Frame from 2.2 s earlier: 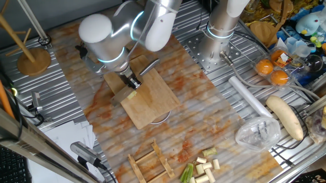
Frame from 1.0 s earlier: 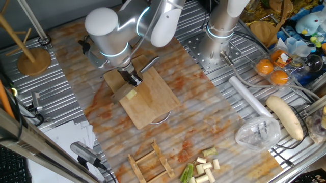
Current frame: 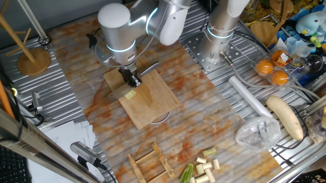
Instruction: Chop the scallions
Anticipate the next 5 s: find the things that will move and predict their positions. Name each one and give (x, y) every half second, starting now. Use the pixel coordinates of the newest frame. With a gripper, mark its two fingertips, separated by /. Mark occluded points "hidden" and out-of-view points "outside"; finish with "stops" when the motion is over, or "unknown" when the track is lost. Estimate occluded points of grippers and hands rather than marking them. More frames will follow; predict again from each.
steel kitchen knife: (131, 83) (133, 79) (132, 76) (132, 77) (132, 78) (131, 82) (128, 87) (128, 88) (129, 84) (131, 81) (133, 79)
pale scallion piece: (129, 93) (129, 93) (128, 93) (128, 93) (128, 93) (128, 93) (129, 93) (130, 92) (134, 89) (136, 88) (136, 88)
gripper: (133, 87)/(133, 87) (135, 84)/(135, 83) (136, 79)/(135, 79) (135, 80)/(135, 80) (135, 80)/(134, 80) (133, 86)/(132, 86) (131, 91)/(130, 91) (130, 94)/(130, 94) (133, 86)/(133, 85) (133, 82)/(133, 82) (136, 82)/(136, 82)

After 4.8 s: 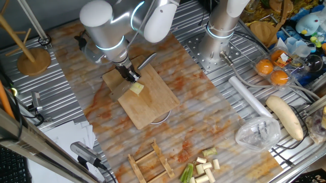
steel kitchen knife: (131, 79) (134, 79) (134, 81) (133, 85) (134, 82) (135, 79) (134, 82) (133, 86) (133, 87) (134, 84) (135, 80)
pale scallion piece: (136, 88) (136, 88) (136, 88) (135, 93) (135, 92) (135, 92) (135, 94) stops
gripper: (134, 82)/(133, 82) (137, 82)/(137, 82) (137, 84)/(137, 84) (134, 91)/(134, 91) (136, 89)/(136, 89) (137, 82)/(137, 82) (136, 82)/(136, 82) (134, 90)/(134, 90) (135, 92)/(135, 91) (136, 87)/(136, 86) (137, 83)/(137, 83)

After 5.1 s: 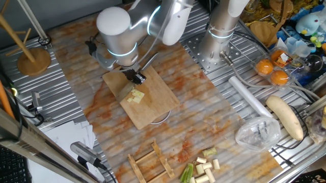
steel kitchen knife: (135, 79) (134, 82) (134, 85) (134, 84) (134, 82) (134, 81) (134, 82) (135, 82) (137, 83) (139, 85) (138, 87)
gripper: (136, 83)/(136, 83) (135, 84)/(135, 84) (134, 90)/(133, 90) (135, 86)/(135, 86) (137, 85)/(137, 85) (137, 85)/(137, 85) (137, 85)/(137, 85) (137, 86)/(137, 86) (139, 87)/(139, 87) (141, 88)/(141, 88) (140, 91)/(139, 91)

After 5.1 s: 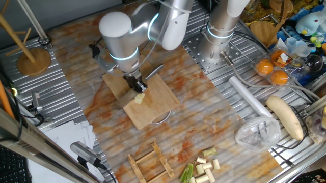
steel kitchen knife: (138, 88) (139, 92) (140, 87) (143, 86) (146, 88) (147, 91) (146, 89) (147, 85) (146, 84) (144, 88) (143, 92)
gripper: (139, 94)/(138, 94) (139, 97)/(139, 97) (141, 90)/(141, 90) (145, 90)/(145, 90) (149, 94)/(149, 94) (147, 96)/(146, 96) (148, 92)/(148, 92) (149, 88)/(149, 88) (146, 88)/(145, 88) (145, 93)/(145, 93) (143, 99)/(143, 98)

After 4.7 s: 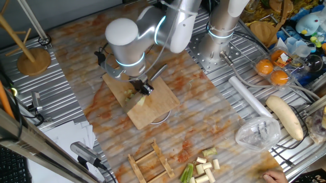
steel kitchen knife: (143, 90) (144, 94) (142, 87) (144, 83) (145, 86) (147, 89) (147, 92) (146, 90) (142, 84) stops
gripper: (145, 95)/(144, 95) (143, 98)/(143, 98) (143, 91)/(143, 91) (145, 88)/(145, 87) (148, 88)/(148, 88) (148, 93)/(148, 93) (146, 98)/(146, 98) (145, 94)/(145, 94) (144, 88)/(144, 88) (141, 86)/(141, 86) (141, 91)/(141, 91)

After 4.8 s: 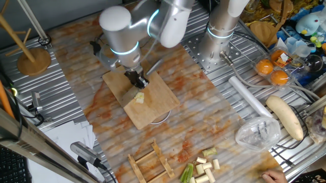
steel kitchen knife: (140, 85) (141, 85) (143, 85) (143, 87) (144, 90) (142, 92) (143, 83) (141, 81) (139, 81) (140, 86) (141, 86)
gripper: (140, 89)/(140, 88) (142, 92)/(142, 92) (145, 87)/(144, 87) (147, 89)/(147, 89) (146, 94)/(145, 94) (143, 97)/(143, 97) (144, 86)/(144, 86) (142, 85)/(142, 84) (139, 86)/(139, 86) (140, 92)/(140, 92) (141, 93)/(141, 93)

